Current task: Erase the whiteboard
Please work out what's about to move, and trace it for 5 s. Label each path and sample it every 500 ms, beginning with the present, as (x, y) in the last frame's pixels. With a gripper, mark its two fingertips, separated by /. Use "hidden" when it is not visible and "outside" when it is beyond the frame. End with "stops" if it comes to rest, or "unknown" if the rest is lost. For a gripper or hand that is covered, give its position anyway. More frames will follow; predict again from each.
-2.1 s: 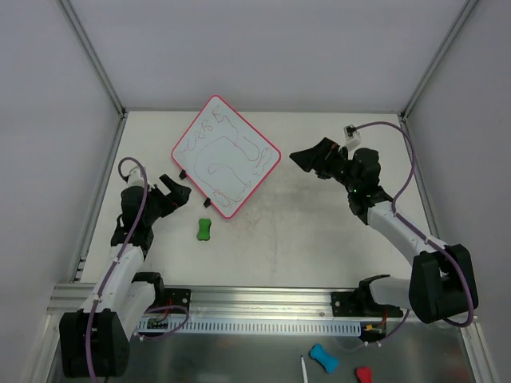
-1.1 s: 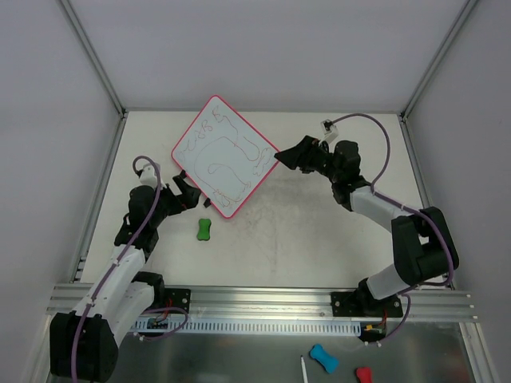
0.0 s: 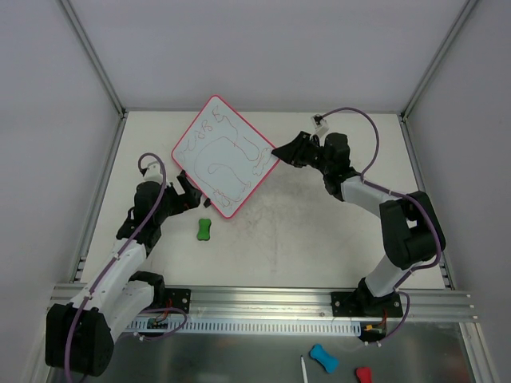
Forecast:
green bone-shaped eraser: (204, 229) (204, 229) (204, 229) (204, 229) (204, 229) (205, 229) (205, 229) (206, 223) (205, 167) (204, 159) (198, 163)
robot's left gripper: (176, 197)/(200, 191) (180, 204)/(204, 198) (188, 215)/(211, 212) (192, 220)/(213, 220) (193, 224)/(214, 225) (199, 226)/(212, 227) (201, 227)/(210, 227) (204, 221)/(210, 221) (198, 161)/(205, 161) (200, 157)/(206, 156) (194, 162)/(199, 161)

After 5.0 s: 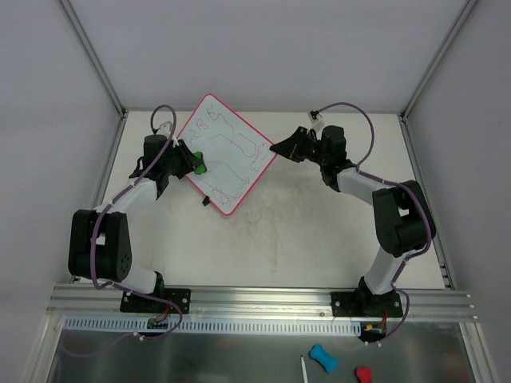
green bone-shaped eraser: (199, 163) (188, 162) (185, 158) (189, 150) (222, 133) (235, 129) (215, 135) (226, 138) (245, 143) (250, 144) (233, 146)
robot's left gripper: (194, 161)/(199, 160) (183, 162)/(187, 160) (182, 158)/(186, 155) (186, 150)/(190, 147) (225, 131)/(230, 130) (231, 129)/(235, 128) (212, 135)/(216, 134) (223, 138)/(228, 138) (247, 143)/(252, 144) (245, 143)/(250, 144) (228, 144)/(233, 145)

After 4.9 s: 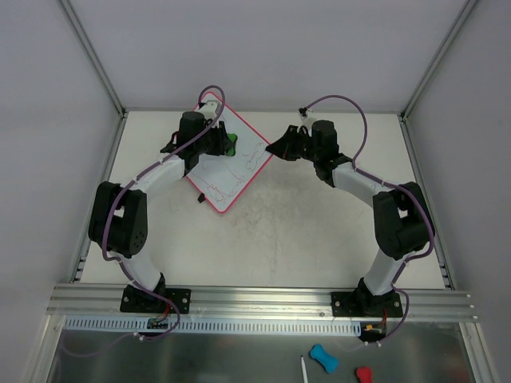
green bone-shaped eraser: (231, 144) (245, 156) (252, 159) (258, 161) (243, 158) (243, 163) (252, 167) (256, 161) (258, 157) (257, 155) hidden
robot's left gripper: (228, 144)/(233, 145) (242, 155)/(246, 157) (249, 157)/(254, 159) (255, 159)/(260, 162) (242, 156)/(247, 158) (241, 162)/(245, 163) (248, 164)/(253, 167) (254, 156)/(259, 158) (253, 154)/(257, 156) (252, 153)/(257, 155) (249, 144)/(254, 146)

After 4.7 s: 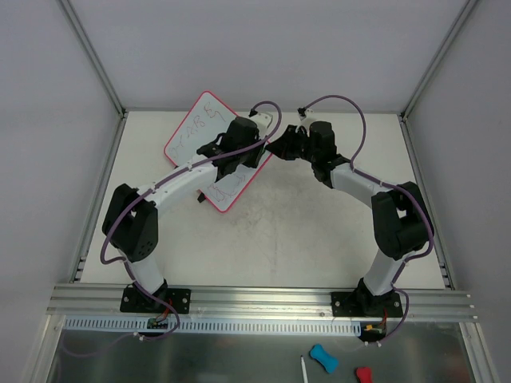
green bone-shaped eraser: (257, 155) hidden hidden hidden hidden hidden (212, 155) (199, 170) (219, 172) (237, 175) (237, 173)
robot's left gripper: (253, 153)/(257, 155) (249, 144)/(254, 146) (252, 145)/(257, 147) (253, 145)/(258, 148) (253, 145)/(258, 148) (220, 143)/(225, 143) (209, 154)/(214, 153) (191, 172)/(194, 170) (224, 170)/(228, 170) (235, 173)/(239, 174) (238, 171)/(242, 173)

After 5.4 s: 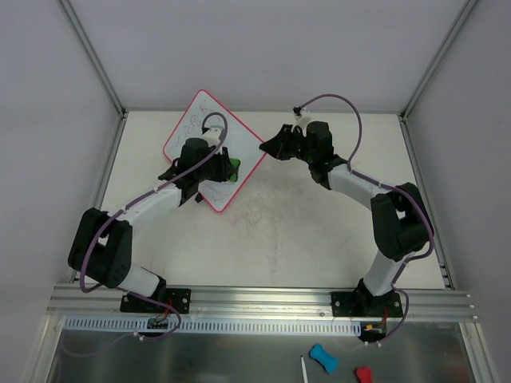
green bone-shaped eraser: (233, 170) (215, 167) (198, 166) (187, 174) (185, 180) (189, 178) (186, 167) (183, 163) (189, 177) (193, 174) (199, 176)
robot's left gripper: (230, 168)/(234, 168) (204, 175)/(208, 174) (194, 165)/(198, 163) (181, 175)/(185, 172) (180, 181)/(184, 179) (185, 178)/(188, 176) (183, 166)/(186, 164) (181, 162)/(184, 159) (186, 177)/(189, 174) (190, 173)/(193, 170) (198, 175)/(201, 173)
robot's right gripper: (261, 147)/(261, 147) (251, 155)/(257, 155) (249, 160)/(259, 161) (248, 158)/(255, 160) (249, 159)/(250, 159) stops

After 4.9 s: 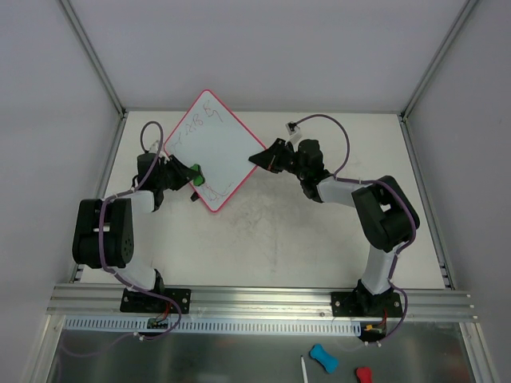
green bone-shaped eraser: (197, 175) (207, 184) (206, 191) (207, 191) (216, 190) (228, 188) (244, 172) (226, 195) (210, 201) (212, 192) (220, 160)
robot's left gripper: (195, 175)/(198, 173) (204, 184)/(207, 182) (202, 192)/(205, 190) (204, 190)/(207, 188) (214, 197)/(218, 195) (225, 187)/(228, 186) (241, 171)/(244, 169) (223, 194)/(226, 192) (206, 201)/(209, 199) (209, 192)/(212, 189) (218, 159)/(221, 157)

